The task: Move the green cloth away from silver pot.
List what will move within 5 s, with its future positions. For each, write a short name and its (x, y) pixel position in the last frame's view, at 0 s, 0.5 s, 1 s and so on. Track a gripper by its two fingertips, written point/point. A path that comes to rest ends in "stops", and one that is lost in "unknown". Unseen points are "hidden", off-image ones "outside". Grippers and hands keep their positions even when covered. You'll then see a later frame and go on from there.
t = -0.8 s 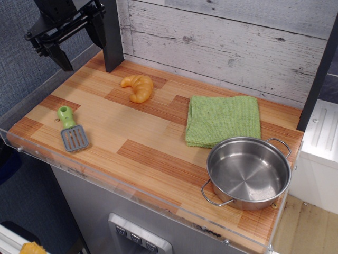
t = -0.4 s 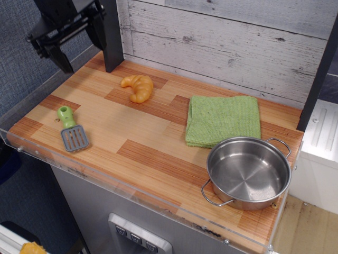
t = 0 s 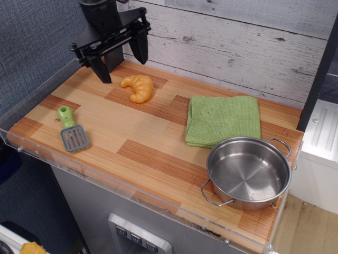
green cloth: (223, 121) (223, 121) (223, 121) (223, 121) (222, 121) (205, 122) (170, 122) (148, 135) (140, 155) (137, 159) (134, 156)
black robot gripper: (108, 83)/(144, 64) (160, 99)/(197, 86) (190, 113)/(227, 104) (200, 123)/(236, 117) (198, 125)/(233, 120) (180, 126)/(215, 120) (145, 126)/(179, 119) (122, 140)/(158, 131) (112, 159)/(150, 150) (108, 152)/(148, 143) (105, 131)/(145, 120)

